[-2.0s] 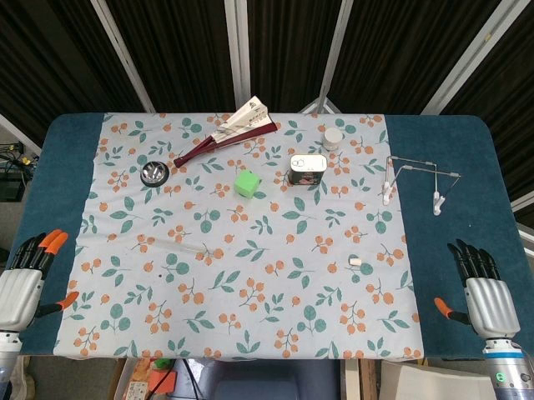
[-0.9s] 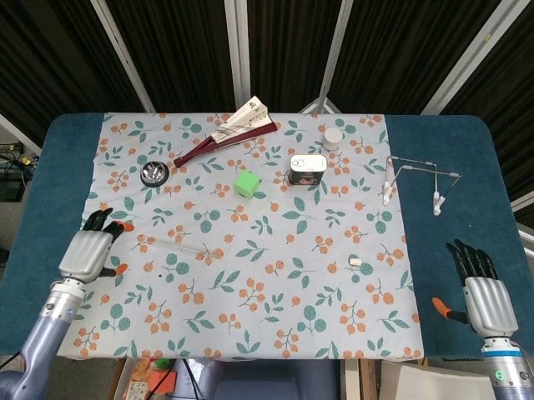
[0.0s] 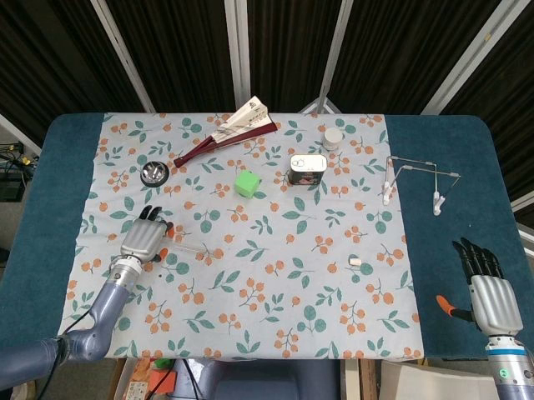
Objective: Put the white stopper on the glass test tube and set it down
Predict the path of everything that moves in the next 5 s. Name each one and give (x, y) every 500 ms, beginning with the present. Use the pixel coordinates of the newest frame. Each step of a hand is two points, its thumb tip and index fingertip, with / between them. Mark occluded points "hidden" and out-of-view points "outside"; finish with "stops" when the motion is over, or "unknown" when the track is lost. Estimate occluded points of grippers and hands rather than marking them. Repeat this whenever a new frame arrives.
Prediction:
glass test tube: (179, 245) (179, 245) (180, 245) (183, 244) (185, 240) (185, 232) (183, 223) (182, 211) stops
left robot hand: (166, 250)/(172, 235) (170, 250)/(174, 238) (173, 249)/(177, 239) (175, 249)/(177, 240) (175, 246)/(177, 237) (178, 237)/(178, 228) (173, 228)/(173, 218) (173, 217)/(173, 207) (175, 217)/(175, 207) stops
right robot hand: (437, 296)/(453, 242) (436, 295)/(453, 242) (436, 295)/(453, 241) (436, 294)/(453, 241) (435, 295)/(452, 242) (432, 294)/(447, 240) (412, 287)/(421, 236) (379, 279)/(380, 245) (365, 276)/(365, 254) (362, 271)/(363, 253) (358, 267)/(360, 252)

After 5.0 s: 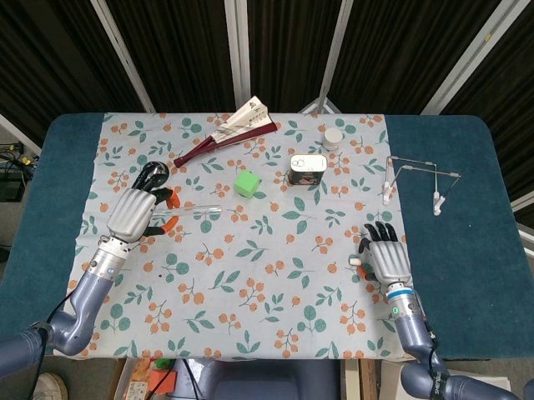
glass test tube: (186, 211) (185, 210) (187, 211) (205, 212) (232, 209) (255, 209) (255, 207) (254, 208) (250, 207) (252, 209) (256, 211)
white stopper: (355, 262) (355, 260) (353, 260) (351, 234) (343, 200) (335, 191) (332, 192) (323, 193) (310, 192) (302, 193) (300, 195)
left robot hand: (177, 217)/(178, 207) (176, 215)/(176, 206) (178, 217)/(179, 207) (195, 218)/(196, 208) (222, 215)/(223, 205) (246, 217)/(246, 206) (246, 214)/(246, 204) (246, 217)/(244, 208) (244, 216)/(242, 206) (244, 218)/(242, 209) (246, 221)/(245, 210)
right robot hand: (358, 267)/(360, 252) (358, 266)/(360, 255) (355, 265)/(358, 256) (353, 239)/(355, 229) (347, 205)/(349, 194) (340, 195)/(340, 185) (337, 195)/(336, 186) (329, 197)/(327, 187) (315, 197)/(313, 187) (307, 197)/(305, 188) (305, 199)/(302, 190)

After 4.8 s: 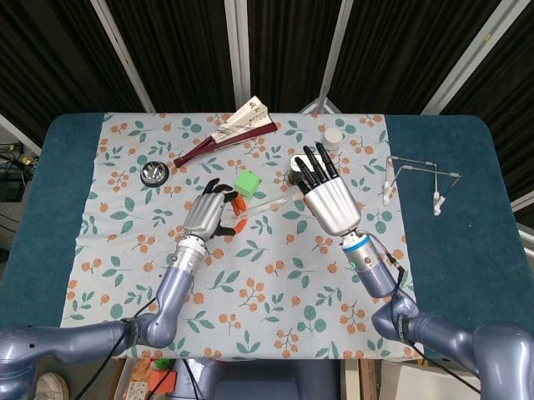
glass test tube: (255, 210) (258, 212) (260, 212) (261, 212) (262, 212) (264, 212) (266, 212) (266, 212) (266, 212) (265, 213) (261, 212)
white stopper: (300, 195) (300, 196) (299, 198) (298, 200) (297, 201) (297, 202) (296, 203) stops
left robot hand: (245, 219)/(244, 209) (248, 223)/(246, 212) (249, 223)/(248, 212) (250, 222)/(249, 212) (251, 222)/(250, 213) (253, 223)/(252, 213) (254, 223)/(253, 213) (255, 223)/(254, 213) (256, 222)/(254, 212) (255, 221)/(254, 210) (252, 219)/(251, 209)

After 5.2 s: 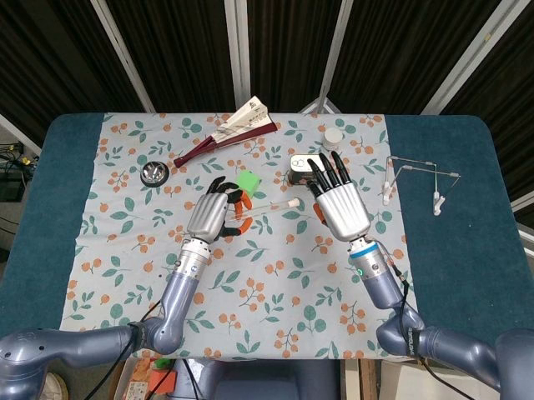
glass test tube: (259, 211) (256, 212) (251, 216) (242, 223) (237, 231) (238, 236) (240, 240) (239, 244) stops
white stopper: (293, 203) (290, 205) (283, 208) (275, 216) (270, 224) (270, 229) (271, 234) (269, 238) (267, 241) stops
left robot hand: (250, 218)/(249, 208) (247, 220)/(246, 209) (241, 223)/(241, 213) (235, 230)/(234, 220) (230, 238)/(229, 228) (231, 242)/(231, 233) (232, 246)/(232, 237) (229, 250)/(230, 240) (225, 252)/(227, 239) (221, 252)/(222, 233) (194, 235)/(194, 188)
right robot hand: (315, 204)/(309, 182) (320, 204)/(315, 182) (324, 203)/(320, 180) (330, 202)/(325, 178) (334, 200)/(329, 176) (338, 197)/(333, 174) (339, 196)/(334, 173) (338, 197)/(333, 174) (338, 198)/(333, 174) (339, 198)/(335, 174) (369, 214)/(370, 164)

